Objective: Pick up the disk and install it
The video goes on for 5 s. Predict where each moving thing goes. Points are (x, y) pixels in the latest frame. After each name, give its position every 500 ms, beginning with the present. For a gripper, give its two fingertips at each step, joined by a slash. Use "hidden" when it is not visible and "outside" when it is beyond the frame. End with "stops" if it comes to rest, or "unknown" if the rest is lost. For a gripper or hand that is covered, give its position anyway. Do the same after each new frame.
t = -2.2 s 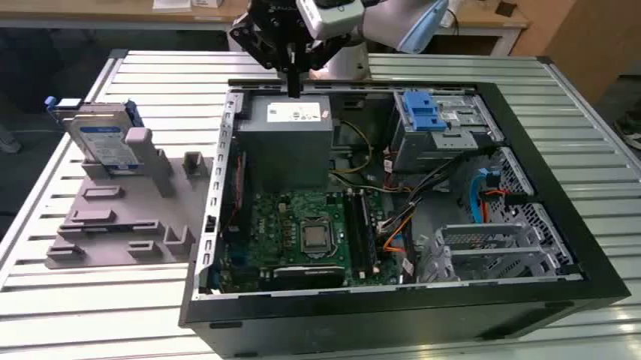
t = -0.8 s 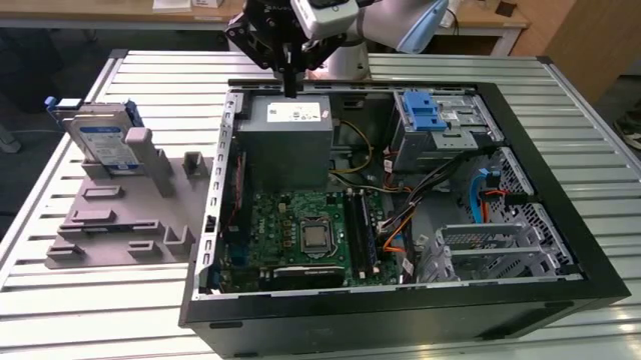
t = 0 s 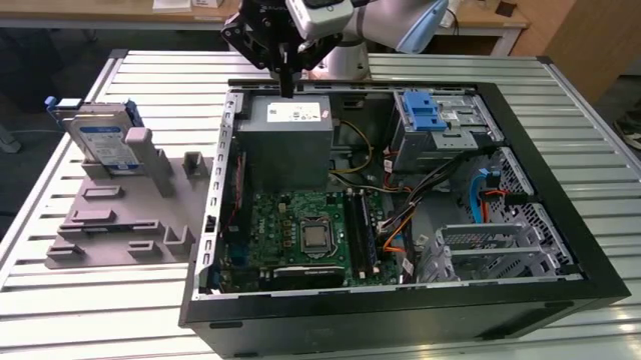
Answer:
gripper: (290, 94)/(290, 94) (288, 94)/(287, 94) (285, 94)/(285, 94) (280, 94)/(280, 94) (277, 94)/(276, 94) (275, 94)/(274, 94) (273, 92)/(273, 92) (271, 91)/(271, 91) stops

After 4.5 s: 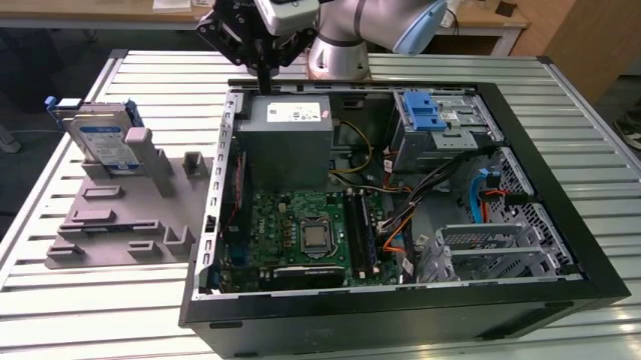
gripper: (269, 90)/(269, 90) (268, 90)/(267, 90) (267, 89)/(266, 89) (265, 88)/(265, 88) (264, 88)/(263, 88) (262, 87)/(261, 87) (259, 86)/(258, 86) (256, 85)/(255, 85) (252, 85)/(251, 85) (248, 85)/(247, 85) (245, 85)/(244, 85)

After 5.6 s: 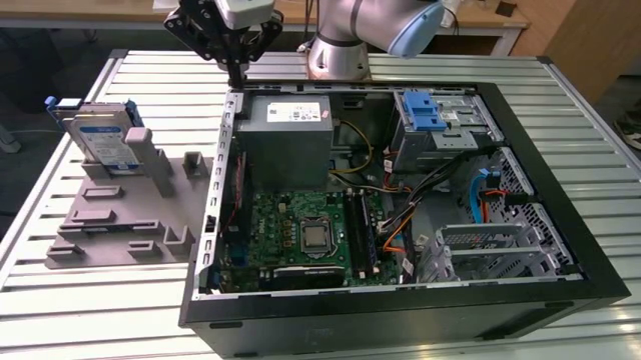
gripper: (242, 85)/(241, 85) (239, 85)/(239, 85) (236, 85)/(236, 85) (234, 85)/(233, 85) (231, 85)/(230, 85) (228, 85)/(228, 85) (226, 85)/(225, 85) (223, 85)/(223, 85) (221, 85)/(220, 85) stops

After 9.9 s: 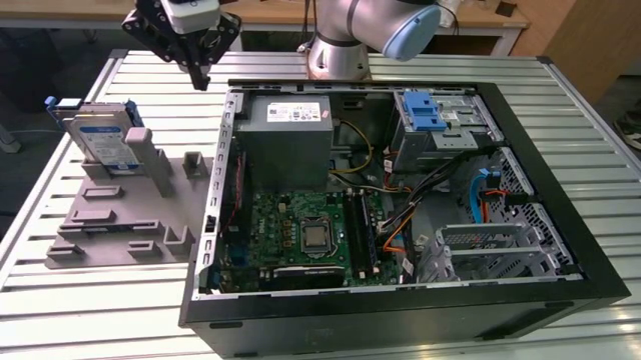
gripper: (205, 86)/(204, 86) (201, 87)/(200, 87) (195, 87)/(194, 87) (190, 87)/(190, 87) (183, 88)/(182, 88) (177, 88)/(176, 88) (172, 88)/(171, 88) (171, 88)/(170, 88) (171, 88)/(170, 88) (168, 88)/(168, 88) (162, 89)/(162, 89)

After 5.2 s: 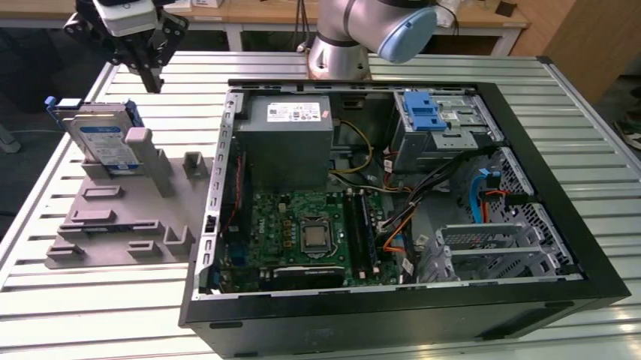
gripper: (159, 89)/(159, 89) (152, 89)/(152, 88) (146, 88)/(146, 88) (142, 88)/(141, 88) (140, 88)/(139, 88) (138, 89)/(137, 89) (136, 89)/(135, 89) (134, 89)/(134, 89) (132, 89)/(132, 89) stops

